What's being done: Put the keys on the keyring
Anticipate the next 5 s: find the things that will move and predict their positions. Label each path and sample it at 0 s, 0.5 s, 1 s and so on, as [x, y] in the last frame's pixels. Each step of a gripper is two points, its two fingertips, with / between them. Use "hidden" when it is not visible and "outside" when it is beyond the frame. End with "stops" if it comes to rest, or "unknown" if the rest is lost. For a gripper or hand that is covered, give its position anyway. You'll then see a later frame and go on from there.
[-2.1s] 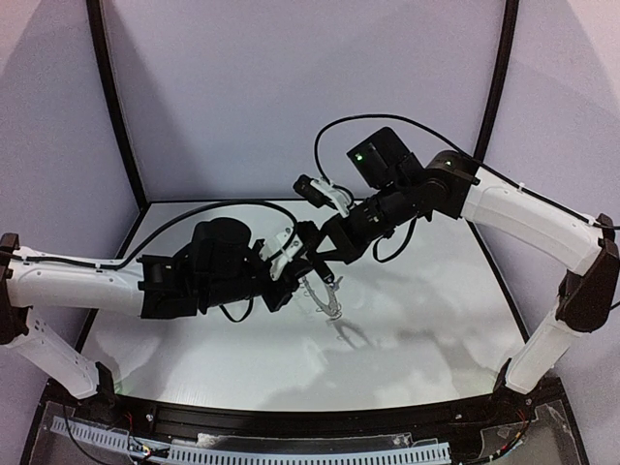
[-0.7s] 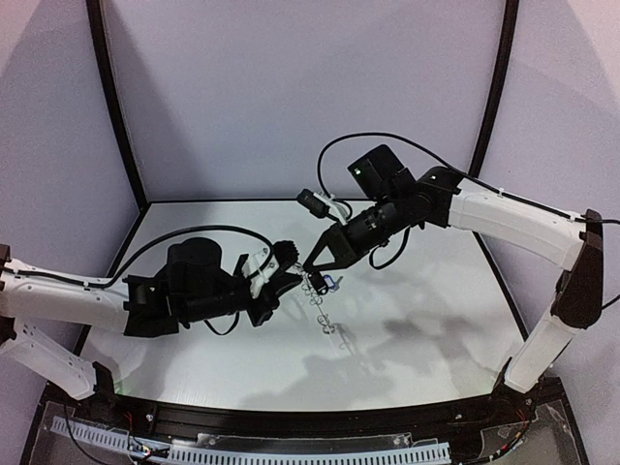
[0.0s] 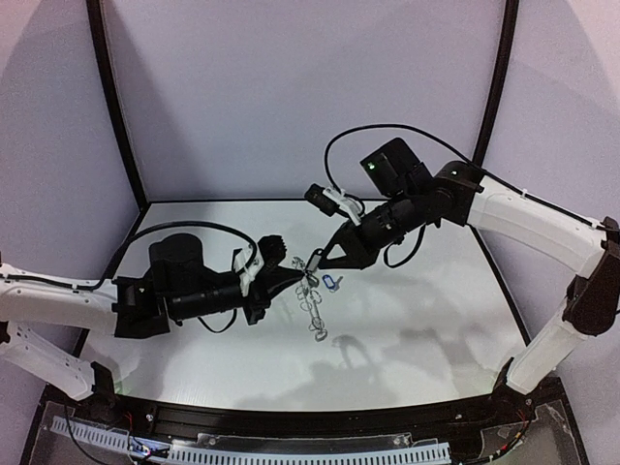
large metal keyring disc: [310, 299] [309, 289] [300, 255] [295, 241] [293, 240] [290, 238] stops
key with black tag: [313, 267] [309, 269] [292, 238] [285, 225] [283, 223] [281, 222] [280, 222] [283, 223] [284, 224] [285, 224] [293, 228]
left gripper: [303, 272]/[304, 275] [300, 260]/[301, 263] [292, 229]/[293, 232] [287, 217]/[288, 220] [284, 215]/[285, 217] [282, 213]/[283, 216] [282, 213]/[283, 216] [284, 214]/[285, 217] [284, 214]/[285, 217] [283, 214]/[284, 217] [271, 211]/[291, 224]
right gripper: [319, 256]/[318, 265] [355, 243]/[340, 273] [338, 246]/[330, 292] [327, 247]/[321, 293] [322, 246]/[314, 281] [317, 244]/[314, 259] [314, 246]/[310, 257] [314, 246]/[310, 256] [316, 249]/[312, 258] [314, 255]/[314, 259] [311, 254]/[311, 258]

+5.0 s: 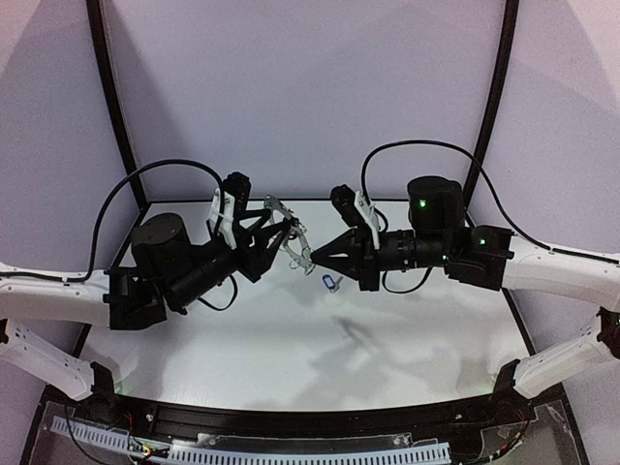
large metal keyring disc: [290, 234] [280, 233] [275, 229] [271, 228] [297, 216] [306, 216] [307, 247] [289, 300] [289, 299] [291, 306] [300, 297]
key with black tag: [293, 228] [275, 224] [262, 220] [262, 219] [296, 208] [312, 214] [335, 235] [292, 317] [305, 302] [301, 295] [318, 288]
left gripper: [271, 211]/[291, 224] [258, 224]/[280, 245] [285, 240]/[298, 257] [288, 234]/[298, 248] [298, 239]/[303, 246] [300, 243]/[303, 246] [287, 256]/[288, 260] [292, 277]/[292, 280] [286, 271]/[285, 275] [296, 276]/[295, 280] [310, 270]/[309, 274]
right gripper: [311, 254]/[311, 258] [309, 242]/[309, 246] [307, 238]/[307, 242] [305, 239]/[305, 243] [303, 241]/[303, 246] [303, 240]/[303, 249] [335, 225]/[324, 266] [331, 241]/[330, 298] [318, 243]/[315, 298] [310, 260]/[308, 301] [306, 266]/[304, 290]

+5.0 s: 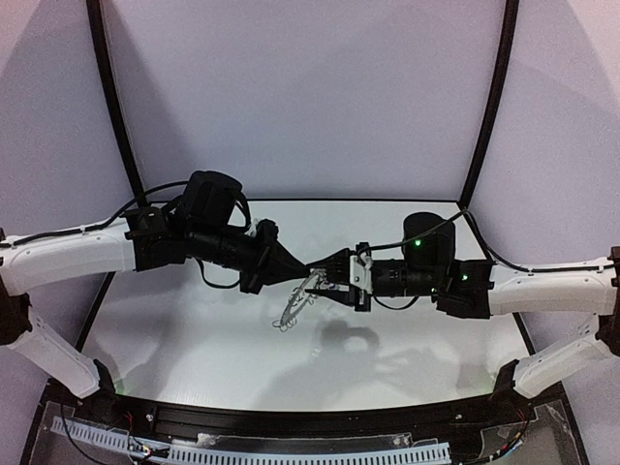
large metal keyring disc: [300, 297] [301, 288] [298, 278] [298, 299] [291, 304] [290, 312] [290, 319] [292, 319] [289, 314] [289, 311] [296, 314]
key with black tag: [318, 288] [329, 294] [328, 300] [334, 316] [333, 311] [326, 320] [322, 330] [328, 328] [320, 324] [320, 319] [317, 286]
left gripper: [310, 270]/[309, 274] [315, 269]/[314, 273] [315, 260]/[311, 269] [273, 197]/[260, 231] [283, 228]/[283, 272] [293, 251]/[295, 284] [300, 266]/[299, 286] [295, 264]/[292, 285] [302, 272]/[301, 283] [303, 277]/[302, 280] [298, 273]/[297, 277]
right gripper: [306, 266]/[304, 290] [312, 264]/[312, 279] [315, 272]/[315, 277] [317, 287]/[317, 291] [306, 284]/[308, 289] [302, 288]/[304, 293] [301, 294]/[303, 297] [300, 294]/[302, 297] [297, 288]/[299, 292] [297, 286]/[299, 290] [297, 278]/[299, 288]

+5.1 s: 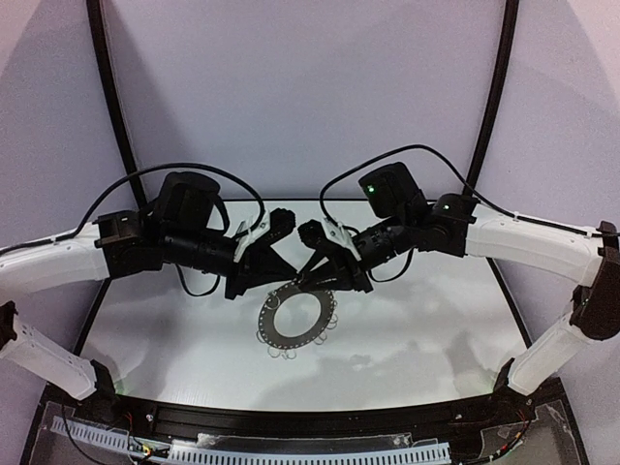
large metal keyring disc: [296, 314] [278, 295] [289, 287] [295, 289] [286, 285] [267, 283] [279, 289] [271, 294] [271, 299] [289, 300] [288, 309]
key with black tag: [317, 282] [274, 275] [262, 279] [277, 287] [274, 269] [263, 264] [292, 274] [290, 275] [274, 282] [275, 286] [268, 300]
left gripper: [297, 272]/[296, 276] [283, 253]/[283, 257] [283, 250]/[283, 253] [281, 245]/[281, 249] [278, 241]/[278, 245] [266, 245]/[267, 249] [269, 248]/[269, 252] [270, 245]/[273, 257] [270, 242]/[277, 265] [274, 252]/[278, 272] [278, 262]/[280, 272]
right gripper: [296, 277]/[299, 288] [318, 243]/[321, 297] [312, 234]/[309, 281] [312, 220]/[304, 265] [313, 220]/[303, 261] [293, 233]/[293, 264] [279, 238]/[281, 255] [272, 247]/[273, 255] [273, 257]/[275, 261] [278, 264]/[280, 268] [281, 266]/[282, 270]

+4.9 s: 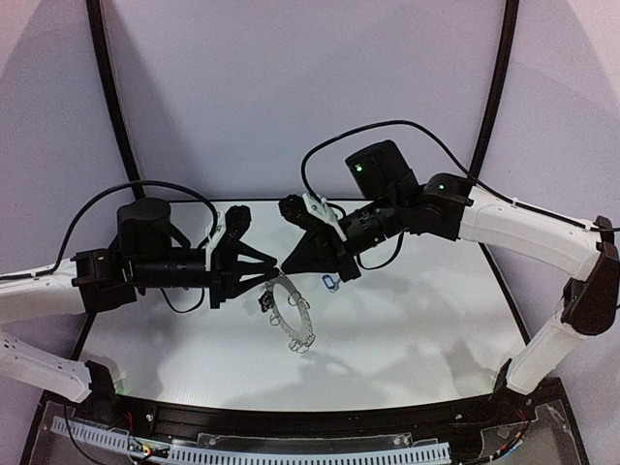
large metal keyring disc: [289, 308] [285, 311] [284, 301] [272, 298] [244, 284] [230, 278] [233, 275] [237, 275] [231, 281] [228, 277] [230, 275]
key with black tag: [265, 301] [276, 298] [293, 290] [265, 284] [231, 273] [224, 269] [232, 263] [237, 261] [229, 270] [224, 264] [227, 262]
left gripper: [277, 261]/[279, 272] [281, 266]/[283, 272] [281, 264]/[282, 268] [268, 265]/[269, 269] [242, 248]/[243, 251] [227, 239]/[228, 243] [225, 240]/[225, 244] [225, 243]/[225, 246] [225, 243]/[225, 247] [223, 242]/[223, 245] [220, 240]/[221, 244]
right gripper: [281, 266]/[282, 270] [282, 266]/[283, 270] [280, 259]/[284, 276] [303, 228]/[298, 271] [321, 252]/[334, 269] [323, 284]/[342, 292] [322, 291]/[339, 300] [323, 290]/[338, 299] [324, 291]/[336, 298] [325, 291]/[330, 294] [328, 274]/[331, 277]

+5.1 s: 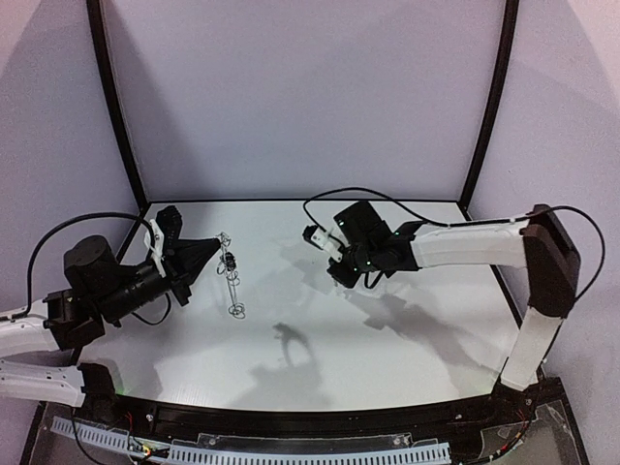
large metal keyring disc: [231, 275] [241, 285] [269, 305] [272, 315] [272, 319] [279, 317] [277, 318] [285, 329] [290, 337] [288, 332] [271, 320]
key with black tag: [229, 262] [240, 273] [271, 289] [287, 298] [283, 305] [287, 296] [291, 296] [285, 310] [278, 319] [281, 315] [272, 303]
key with blue tag: [335, 277] [324, 262] [317, 276] [295, 286] [286, 282] [284, 289] [285, 291] [289, 295] [295, 323] [329, 379] [385, 383]
left gripper: [220, 240]/[221, 244] [229, 248]/[230, 252] [259, 270]/[259, 274] [269, 278]/[269, 282] [274, 283]/[274, 287] [275, 281]/[275, 285] [275, 281]/[275, 285] [279, 289]/[278, 293] [283, 299]/[282, 303] [283, 291]/[283, 295] [267, 284]/[267, 288]
right gripper: [328, 270]/[331, 273] [324, 249]/[324, 252] [323, 262]/[323, 265] [300, 272]/[301, 277] [290, 267]/[291, 271] [289, 272]/[290, 276] [286, 274]/[287, 278] [281, 277]/[282, 281] [274, 281]/[276, 286] [280, 270]/[286, 278] [321, 247]/[341, 269]

